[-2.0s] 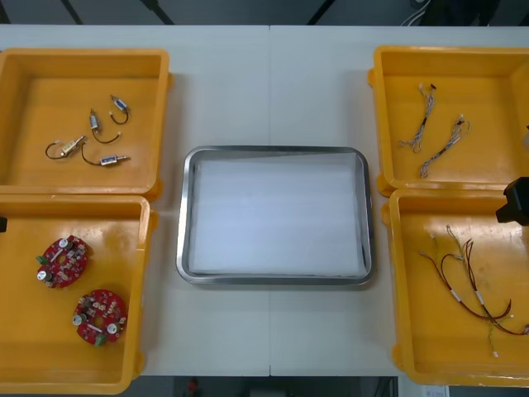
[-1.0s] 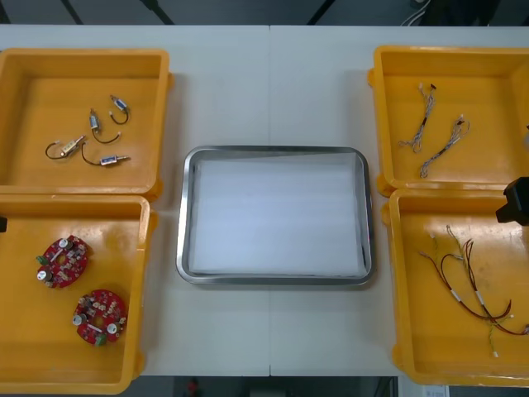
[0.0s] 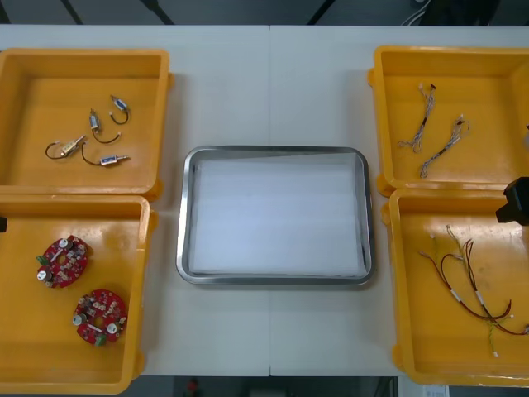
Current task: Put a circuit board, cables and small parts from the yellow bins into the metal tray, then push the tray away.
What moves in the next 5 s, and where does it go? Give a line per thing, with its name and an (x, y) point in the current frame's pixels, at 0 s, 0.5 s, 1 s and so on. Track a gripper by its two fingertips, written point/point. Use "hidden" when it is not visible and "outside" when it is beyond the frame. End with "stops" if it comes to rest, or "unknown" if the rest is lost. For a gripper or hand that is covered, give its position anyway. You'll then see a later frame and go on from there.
robot's left gripper: (3, 226)/outside (3, 226)/outside (3, 226)/outside (3, 226)/outside outside outside (28, 270)/(7, 256) (47, 282)/(27, 268) (54, 277)/(34, 263) (58, 280)/(39, 267) (56, 280)/(37, 267)
robot's right gripper: (498, 218)/(527, 218) (498, 218)/(527, 218) (498, 218)/(527, 218) (497, 224)/(527, 224) (498, 252)/(527, 250) (488, 275)/(515, 271) (483, 288)/(509, 282) (473, 298)/(498, 290) (471, 302)/(496, 294) (469, 303)/(488, 297) (478, 300)/(479, 300)

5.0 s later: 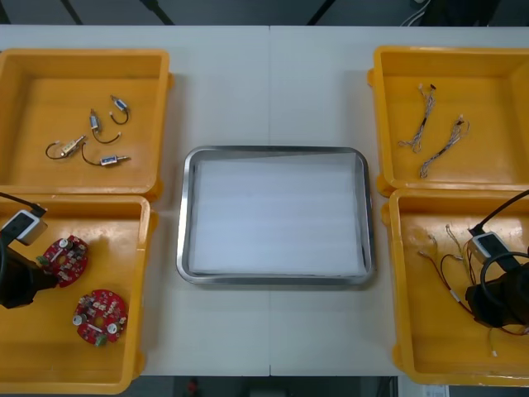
red round circuit board: (63, 261) (67, 267) (66, 265) (44, 263) (23, 230) (56, 204) (119, 204) (173, 213) (202, 218) (216, 223) (219, 229)
red, black and yellow cable: (483, 291) (488, 275) (506, 265) (514, 248) (511, 216) (520, 194) (524, 180) (524, 171) (514, 180) (497, 205) (485, 210)
red, black and yellow cable: (463, 285) (463, 285) (466, 282) (471, 275) (473, 262) (473, 260) (470, 273) stops
robot's left gripper: (56, 280)/(37, 267) (51, 277)/(46, 274) (51, 274)/(44, 270) (25, 272)/(19, 268) outside (22, 216)/(13, 215) (105, 224)/(95, 226) (165, 231)/(155, 231) (196, 239)/(187, 240) (209, 245)/(200, 246) (214, 249)/(205, 251)
robot's right gripper: (478, 300)/(479, 300) (489, 287)/(490, 286) (514, 277)/(515, 277) outside (515, 226)/(516, 226) outside outside outside outside (506, 220)/(507, 219) (486, 220)/(487, 220)

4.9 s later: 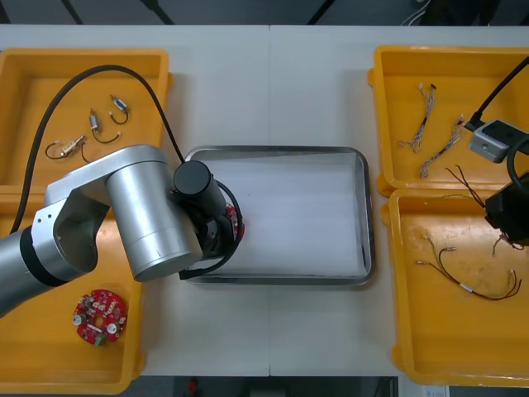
red round circuit board: (219, 227) (219, 237) stops
red, black and yellow cable: (487, 210) (477, 208) (475, 208) (457, 208) (388, 204) (321, 214) (308, 246) (301, 248) (299, 252) stops
robot's left gripper: (213, 247)/(204, 248) (224, 254)/(202, 257) (230, 252)/(201, 254) (176, 199)/(143, 204) (84, 145)/(47, 148) (24, 106)/outside (7, 87)/outside (47, 119)/(22, 106) (62, 126)/(40, 114) (71, 145)/(55, 125) (72, 154)/(56, 136)
robot's right gripper: (490, 221)/(490, 221) (480, 220)/(481, 219) (480, 219)/(480, 219) (462, 222)/(462, 221) (394, 212)/(395, 211) (326, 217)/(326, 216) (316, 252)/(316, 251) (309, 254)/(308, 241) (308, 259)/(307, 232) (344, 223)/(357, 198) (416, 195)/(443, 185)

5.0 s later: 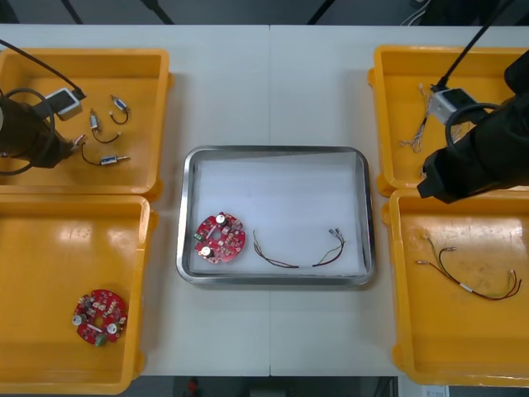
small silver solenoid with wire: (67, 147) (67, 147) (66, 143) (69, 141) (71, 138) (30, 131) (13, 111) (23, 110) (79, 125) (156, 141) (207, 166)
grey twisted wire bundle: (446, 146) (446, 146) (446, 146) (446, 146) (446, 146) (446, 146) (446, 146) (446, 146) (446, 146) (445, 146) (456, 135)
robot's left gripper: (72, 154)/(56, 136) (75, 157)/(59, 139) (73, 153)/(63, 142) (75, 149)/(71, 144) (77, 146)/(73, 141) (35, 146)/(30, 142) (9, 123)/(4, 119) (22, 113)/(13, 112) (87, 126)/(78, 128) (164, 140)/(156, 142) (217, 170)/(209, 171)
robot's right gripper: (420, 193)/(448, 185) (454, 171)/(485, 178) (468, 136)/(495, 151) (447, 127)/(470, 143) (440, 141)/(460, 157) (431, 150)/(449, 167) (425, 154)/(443, 171) (425, 154)/(442, 171) (427, 152)/(441, 166) (434, 159)/(434, 159) (452, 142)/(453, 142)

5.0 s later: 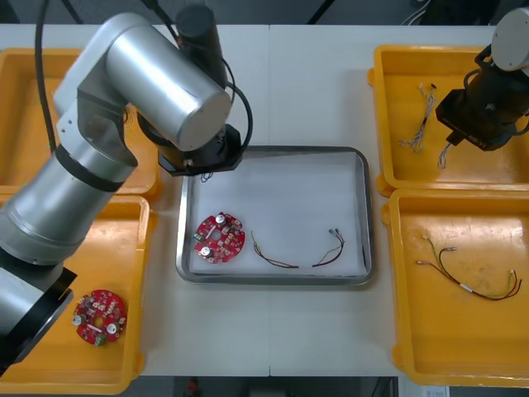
small silver solenoid with wire: (207, 166) hidden hidden hidden hidden (231, 183) stops
grey twisted wire bundle: (455, 136) (477, 123) (486, 111) (474, 124) (454, 137) (421, 152) (368, 172) (329, 185) (315, 187) (309, 190) (305, 191)
robot's left gripper: (215, 167)/(207, 168) (228, 191)/(221, 192) (226, 188)/(219, 189) (230, 187)/(215, 190) (231, 186)/(205, 190) (212, 148)/(181, 154) (148, 104)/(117, 115) (89, 78)/(62, 94) (61, 66)/(36, 80) (80, 88)/(54, 97) (87, 101)/(63, 110)
robot's right gripper: (450, 143)/(451, 143) (475, 129)/(475, 130) (490, 117)/(491, 117) (480, 132)/(481, 132) (465, 149)/(465, 149) (440, 155)/(441, 155) (385, 187)/(385, 186) (334, 186)/(334, 186) (325, 185)/(325, 184) (316, 189)/(317, 187) (315, 201)/(316, 177)

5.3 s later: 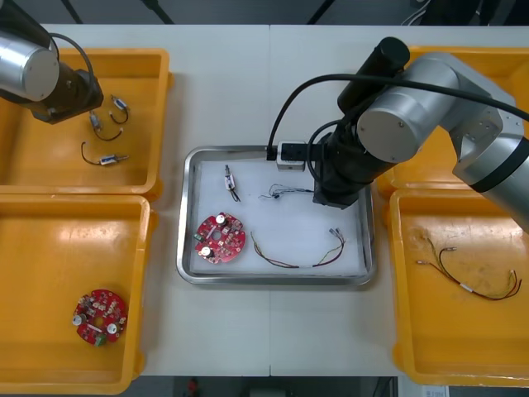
small silver solenoid with wire: (100, 126) (100, 126) (100, 126) (98, 125) (94, 122) (77, 108) (70, 98) (113, 98) hidden hidden hidden
robot's left gripper: (100, 104)/(77, 113) (109, 116)/(86, 123) (111, 122)/(89, 130) (104, 125)/(97, 127) (99, 121)/(93, 123) (83, 109)/(75, 110) (72, 100)/(63, 101) (112, 99)/(104, 102) (181, 135)/(173, 138) (233, 173)/(225, 175) (252, 192)/(245, 194)
robot's right gripper: (316, 200)/(317, 175) (349, 177)/(361, 155) (415, 153)/(440, 142) (477, 165)/(507, 165) (499, 192)/outside (503, 201)/outside stops

